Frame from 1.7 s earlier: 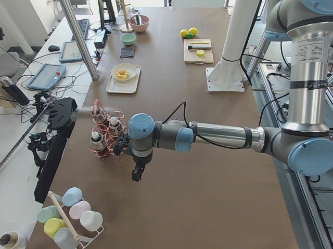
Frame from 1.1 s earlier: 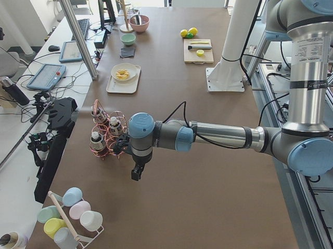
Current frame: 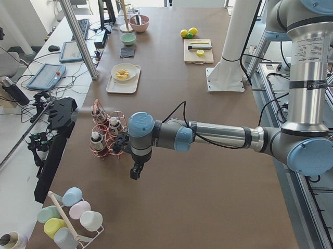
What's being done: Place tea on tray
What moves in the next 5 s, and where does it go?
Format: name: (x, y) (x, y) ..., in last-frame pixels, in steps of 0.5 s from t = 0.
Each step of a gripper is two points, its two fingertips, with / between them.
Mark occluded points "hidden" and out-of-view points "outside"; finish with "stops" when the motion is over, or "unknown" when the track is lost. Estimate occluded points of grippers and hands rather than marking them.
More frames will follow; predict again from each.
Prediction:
robot's left gripper: (138, 177)/(146, 160) (138, 183)/(146, 166) (134, 169)/(143, 152) (130, 158)/(136, 141) (130, 147)/(135, 131) (128, 131)/(132, 116) (122, 125)/(126, 111) (115, 123)/(119, 110) (113, 123)/(117, 112) stops

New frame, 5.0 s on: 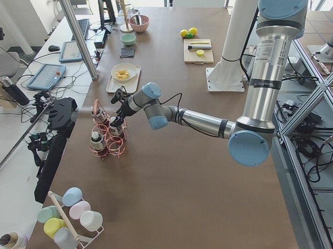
tea bottle with white cap: (117, 129) (117, 129) (117, 129) (117, 129) (117, 129) (117, 122) (117, 116) (118, 107) (131, 86) (144, 65) (151, 66)
robot's left gripper: (111, 125)/(117, 114) (110, 126)/(115, 115) (110, 125)/(115, 117) (111, 126)/(115, 117) (111, 124)/(114, 117) (111, 120)/(113, 116) (107, 118)/(109, 113) (109, 98)/(111, 93) (121, 68)/(123, 64) (139, 54)/(142, 51) (149, 56)/(151, 53)

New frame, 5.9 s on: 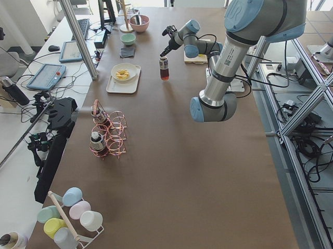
robot's left gripper: (161, 57)/(163, 55) (161, 58)/(164, 56) (162, 58)/(164, 56) (162, 58)/(164, 56) (162, 58)/(164, 55) (161, 57)/(167, 51) (155, 58)/(162, 50) (140, 80)/(146, 69) (138, 134)/(145, 120) (151, 173)/(158, 156) (157, 184)/(161, 165)

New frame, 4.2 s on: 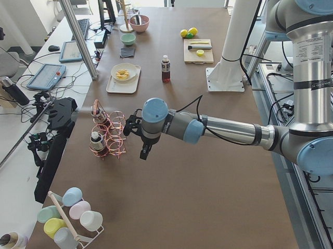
robot's left gripper: (145, 156)/(152, 139) (154, 181)/(160, 163) (159, 184)/(163, 165) stops
robot's right gripper: (171, 7)/(172, 2) (171, 7)/(172, 2) (171, 7)/(172, 2) (172, 7)/(172, 2) (171, 7)/(172, 2) (164, 2)/outside (154, 7)/(151, 3) (154, 30)/(149, 25) (163, 48)/(158, 42) (166, 57)/(161, 51) (163, 59)/(159, 53)

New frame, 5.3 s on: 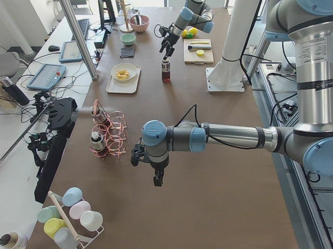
tea bottle with white cap: (166, 70) (166, 70) (165, 69) (164, 68) (162, 67) (150, 67) (136, 67) (129, 69) (126, 72) (123, 75) (122, 75)
robot's right gripper: (163, 60)/(159, 53) (165, 61)/(161, 54) (166, 62)/(163, 55) (165, 61)/(163, 56) (163, 58)/(162, 56) (151, 52)/(150, 49) (134, 55)/(133, 52) (122, 62)/(122, 59) (120, 66)/(120, 63) stops

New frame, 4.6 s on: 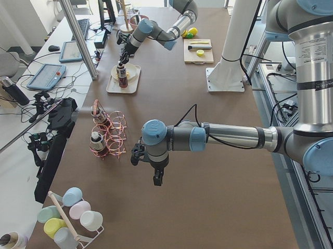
robot's right gripper: (119, 66)/(119, 63) (119, 67)/(120, 61) (119, 64)/(119, 56) (131, 48)/(132, 40) (142, 34)/(143, 27) (157, 23)/(156, 17) (167, 10)/(167, 5) (172, 4)/outside stops

